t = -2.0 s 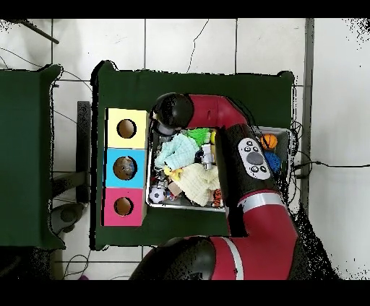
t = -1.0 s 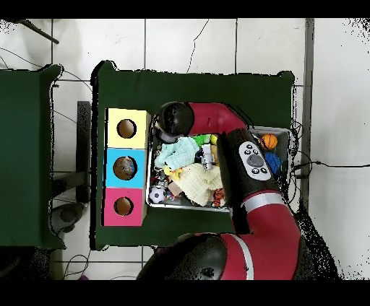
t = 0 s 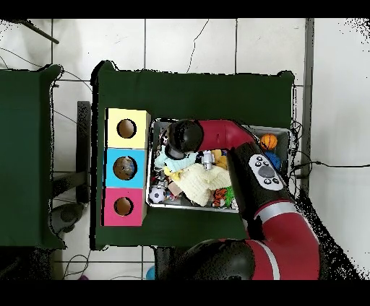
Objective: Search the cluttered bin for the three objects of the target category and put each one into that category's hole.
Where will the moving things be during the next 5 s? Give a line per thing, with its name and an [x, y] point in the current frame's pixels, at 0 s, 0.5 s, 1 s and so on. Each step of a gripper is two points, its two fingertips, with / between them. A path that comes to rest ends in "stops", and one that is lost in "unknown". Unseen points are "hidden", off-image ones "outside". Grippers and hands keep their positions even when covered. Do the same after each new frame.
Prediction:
gripper: [167, 141]/[177, 145] [160, 140]/[171, 143] [160, 140]/[170, 143] [159, 140]/[170, 143] [160, 139]/[170, 141] [160, 139]/[170, 141] [160, 138]/[170, 141] [161, 137]/[171, 139] [163, 136]/[173, 138] stops

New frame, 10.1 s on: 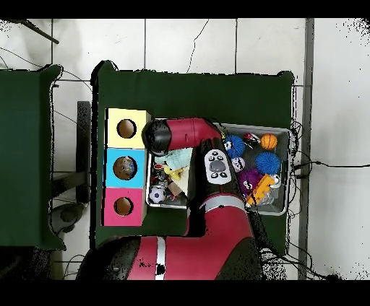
gripper: [163, 135]/[172, 138] [163, 136]/[171, 138] [161, 141]/[165, 142] [160, 141]/[165, 142] [159, 140]/[164, 141] [157, 135]/[161, 137] [155, 135]/[155, 135] [155, 134]/[155, 134] [161, 135]/[161, 135] [162, 137]/[162, 137] [161, 134]/[161, 134]

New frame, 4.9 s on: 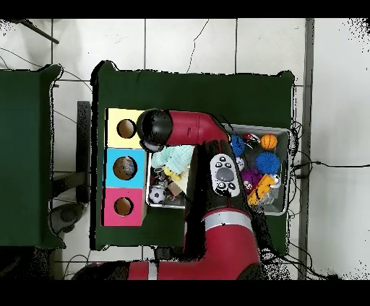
gripper: [162, 136]/[162, 136] [160, 128]/[160, 128] [161, 129]/[161, 129] [162, 126]/[172, 131] [166, 127]/[176, 131] [168, 128]/[178, 132] [169, 130]/[178, 134] [168, 134]/[177, 138] [164, 138]/[174, 142] stops

